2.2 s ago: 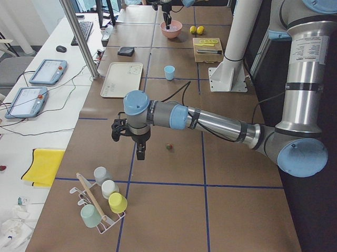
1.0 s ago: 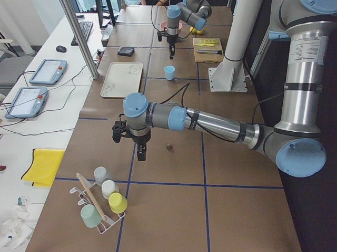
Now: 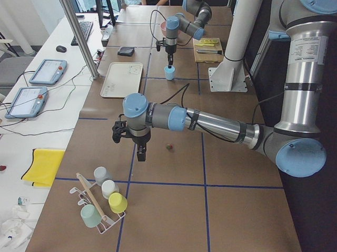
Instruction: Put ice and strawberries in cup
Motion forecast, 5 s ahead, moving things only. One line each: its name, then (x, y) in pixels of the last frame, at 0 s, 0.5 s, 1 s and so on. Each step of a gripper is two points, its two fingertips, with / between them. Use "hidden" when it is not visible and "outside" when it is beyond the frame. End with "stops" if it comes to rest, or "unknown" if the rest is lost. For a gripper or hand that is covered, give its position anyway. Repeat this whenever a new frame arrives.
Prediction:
red strawberry: (169, 147) (169, 147) (169, 147) (169, 147) (169, 147) (169, 147) hidden hidden hidden (169, 147) (168, 136)
robot's left gripper: (143, 159)/(145, 142) (143, 159)/(145, 142) (147, 152)/(148, 136) (155, 148)/(154, 133) (162, 150)/(161, 137) (166, 149)/(164, 137) (168, 152)/(165, 139) (169, 153)/(167, 140) (169, 153)/(167, 142) (169, 151)/(168, 146) (171, 149)/(170, 145)
robot's right gripper: (170, 68)/(170, 67) (170, 69)/(170, 63) (169, 63)/(169, 56) (166, 50)/(165, 44) (162, 43)/(161, 37) (162, 41)/(160, 36) stops

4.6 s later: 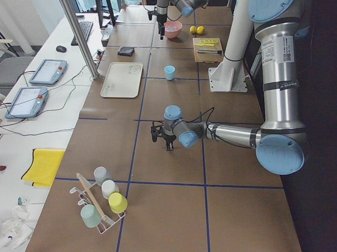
red strawberry: (169, 147) (168, 133) (167, 119) hidden hidden hidden hidden hidden hidden hidden hidden
robot's left gripper: (169, 151)/(168, 146) (171, 147)/(171, 143) (168, 126)/(167, 122) (164, 97)/(162, 93) (167, 78)/(165, 75) (165, 72)/(163, 69) (167, 69)/(165, 66) (169, 69)/(168, 66) (171, 70)/(167, 63) (170, 70)/(166, 61) (166, 73)/(163, 63)
robot's right gripper: (162, 40)/(160, 35) (162, 39)/(161, 34) (162, 35)/(160, 29) (160, 26)/(158, 21) (159, 19)/(156, 14) (160, 15)/(157, 10) (162, 12)/(159, 8) (163, 12)/(160, 8) stops

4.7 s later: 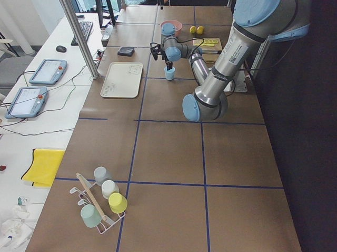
robot's left gripper: (168, 71)/(164, 61) (163, 77)/(160, 67) (155, 92)/(154, 81) (148, 113)/(151, 102) (148, 142)/(153, 128) (151, 174)/(156, 156) (149, 188)/(154, 169) (146, 194)/(151, 175) stops
robot's right gripper: (162, 10)/(159, 6) (163, 9)/(160, 5) (163, 7)/(162, 3) (164, 7)/(163, 3) (165, 6)/(164, 2) (165, 5)/(165, 2) stops

